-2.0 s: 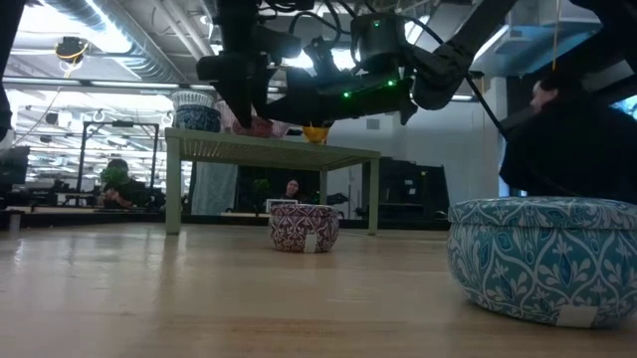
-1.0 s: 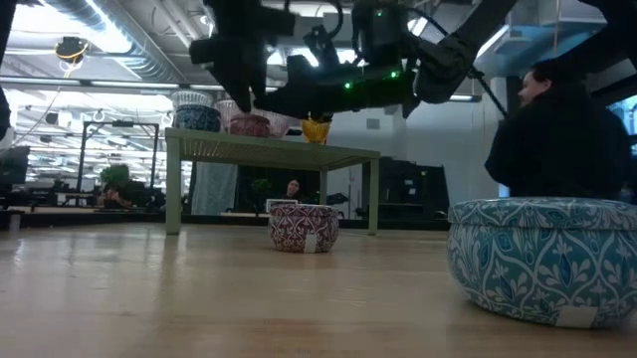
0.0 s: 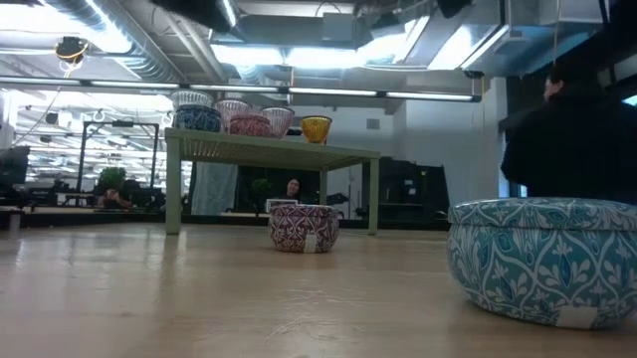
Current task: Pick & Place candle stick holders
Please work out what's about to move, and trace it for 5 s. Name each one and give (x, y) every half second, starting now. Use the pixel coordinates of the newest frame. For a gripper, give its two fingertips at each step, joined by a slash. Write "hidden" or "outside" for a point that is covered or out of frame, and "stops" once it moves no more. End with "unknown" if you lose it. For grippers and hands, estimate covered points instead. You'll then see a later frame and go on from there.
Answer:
purple patterned candle tin: (304, 229) (304, 229) (304, 229) (304, 229) (304, 229) (299, 229) (302, 226) (307, 222) (356, 155) (360, 96) (343, 120)
robot's left gripper: (227, 28)/(217, 5) (232, 65)/(224, 17) (229, 70)/(220, 25) (239, 79)/(236, 39) (291, 159)/(307, 140) (296, 216)/(316, 216) (296, 218)/(314, 218) (299, 219)/(314, 217) (356, 152)/(377, 141) (358, 95)/(376, 88) (339, 117)/(359, 112)
robot's right gripper: outside outside (425, 3)/(405, 28) (438, 48)/(407, 78) (459, 48)/(420, 82) (458, 48)/(420, 82) (458, 49)/(420, 82) (458, 48)/(420, 82) (460, 70)/(429, 100) (505, 109)/(471, 123) (544, 115)/(505, 120)

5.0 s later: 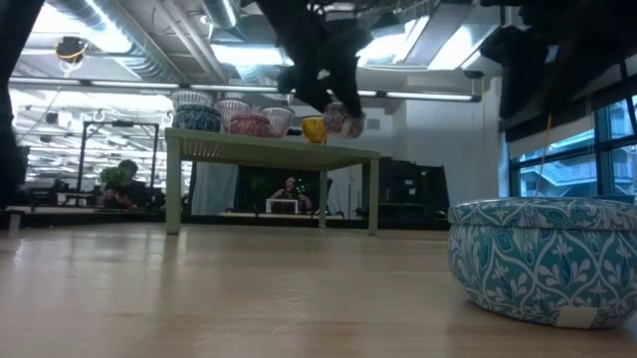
purple patterned candle tin: (343, 120) (323, 130) (320, 132) (317, 135) (317, 135) (317, 135) (317, 135) (317, 135) (317, 135) (315, 135) (307, 135)
robot's left gripper: (339, 117)/(359, 112) (319, 127)/(338, 127) (313, 128)/(331, 130) (320, 118)/(338, 122) (332, 115)/(342, 117) (345, 112)/(345, 113) (348, 111)/(348, 111) (301, 10)/(301, 10) (254, 35)/(254, 35) (244, 13)/(244, 13) (246, 0)/(246, 0)
robot's right gripper: (544, 115)/(505, 120) (518, 96)/(492, 102) (517, 95)/(490, 101) (513, 92)/(487, 99) (494, 73)/(467, 83) (495, 73)/(467, 83) (493, 71)/(465, 81) (445, 42)/(431, 57) (368, 105)/(378, 105) (336, 132)/(336, 132) (327, 138)/(327, 138)

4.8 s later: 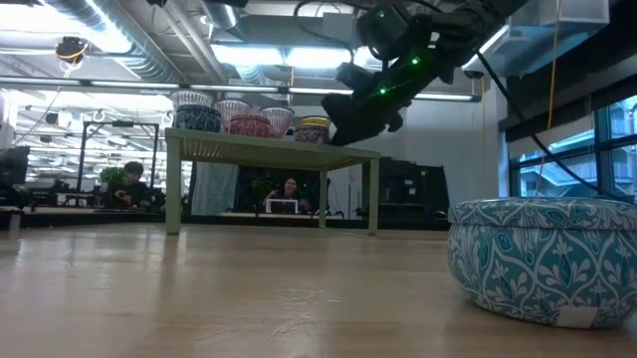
purple patterned candle tin: (313, 135) (299, 134) (294, 133) stops
teal patterned candle tin: (549, 262) (549, 262) (549, 262) (549, 262) (549, 262) (557, 251) (567, 245) (582, 263) (591, 263) (595, 250) (603, 253)
robot's left gripper: (245, 2)/(245, 2) outside outside outside (258, 21)/(260, 17) (255, 19)/(259, 11) (249, 9)/outside stops
robot's right gripper: (332, 147)/(333, 147) (316, 137)/(316, 137) (331, 96)/(331, 96) outside outside/(459, 36) (609, 143)/(470, 190) (609, 172)/(461, 211) (620, 156)/(457, 199) (617, 97)/(463, 165) outside/(474, 206) outside/(486, 216)

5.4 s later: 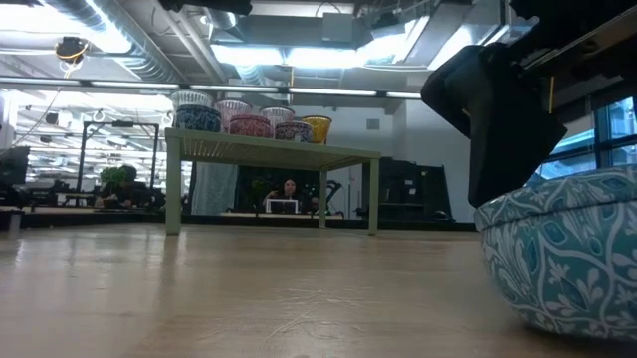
teal patterned candle tin: (606, 254) (458, 248) (433, 242) (432, 242) (436, 242) (435, 243) (436, 244) (436, 244) (413, 233) (394, 230) (389, 185)
robot's right gripper: outside/(483, 216) (459, 226)/(400, 207) (439, 226)/(387, 206) (444, 223)/(388, 206) (448, 225)/(392, 207) (443, 223)/(379, 198) (469, 236)/(400, 217) (469, 259)/(407, 235) (451, 253)/(400, 242) (419, 247)/(384, 240) (407, 212)/(374, 213)

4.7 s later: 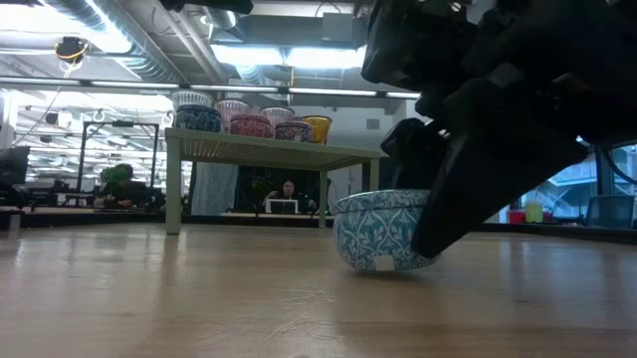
teal patterned candle tin: (388, 230) (390, 154) (403, 109) (380, 94) (340, 101) (333, 129) (334, 136) stops
robot's left gripper: (250, 8)/outside (250, 8)/outside (249, 7)/outside (248, 6)/outside (246, 4)/outside (246, 4)/outside (246, 4)/outside (244, 4)/outside (244, 4)/outside (247, 5)/outside outside
robot's right gripper: (416, 247)/(382, 240) (407, 173)/(378, 174) (418, 121)/(397, 102) (401, 97)/(394, 81) (343, 108)/(346, 107) (333, 134)/(337, 133) (335, 144)/(339, 142) (334, 144)/(339, 142) (332, 125)/(335, 125) (365, 33)/(363, 51) outside

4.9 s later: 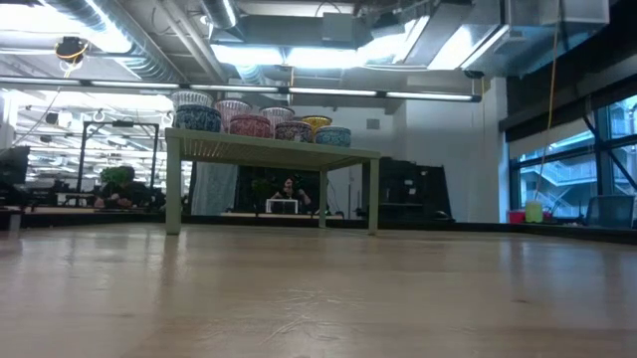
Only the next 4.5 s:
robot's left gripper: outside outside (178, 7)/outside (160, 27)/(151, 18) (160, 35)/(149, 27) (167, 52)/(157, 44) (170, 58)/(161, 51) (171, 63)/(163, 56) (171, 67)/(163, 58) (171, 69)/(163, 61)
robot's right gripper: outside/(414, 1) outside/(459, 12) (525, 10)/(489, 43) (532, 40)/(498, 66) (541, 41)/(506, 68) (535, 49)/(501, 74) (529, 61)/(495, 85) (527, 68)/(493, 88) (527, 65)/(493, 86) (527, 52)/(494, 79)

